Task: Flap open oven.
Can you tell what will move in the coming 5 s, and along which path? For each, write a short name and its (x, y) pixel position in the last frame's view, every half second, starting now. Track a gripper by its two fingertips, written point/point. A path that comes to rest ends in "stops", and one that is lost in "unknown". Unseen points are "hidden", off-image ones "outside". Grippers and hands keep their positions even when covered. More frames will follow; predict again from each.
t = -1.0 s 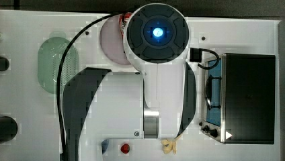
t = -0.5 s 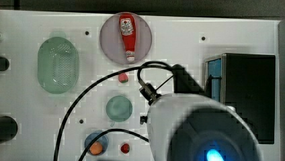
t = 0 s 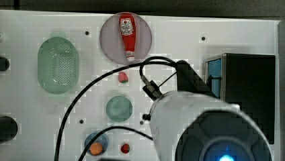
blue oven door with black handle: (214, 92) (214, 92) (214, 92) (214, 92) (214, 92) (214, 92) (214, 92) (209, 91) (195, 91) (189, 91) (189, 91)
gripper: (169, 112)/(158, 98) (181, 110)/(174, 102) (224, 114)/(215, 109) (236, 100)/(227, 98) (221, 98)/(214, 97) (222, 94)/(215, 94) (222, 98)/(214, 98) (207, 92)/(200, 93) (184, 91)/(179, 92) (172, 97)/(168, 98) (172, 96)/(168, 96)

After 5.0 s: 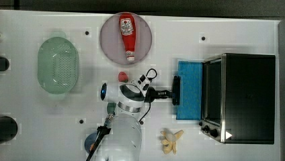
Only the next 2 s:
gripper: (172, 96)/(168, 97) (169, 91)/(164, 91) (151, 71)/(145, 65) (166, 82)/(161, 73) (170, 90)/(166, 81)

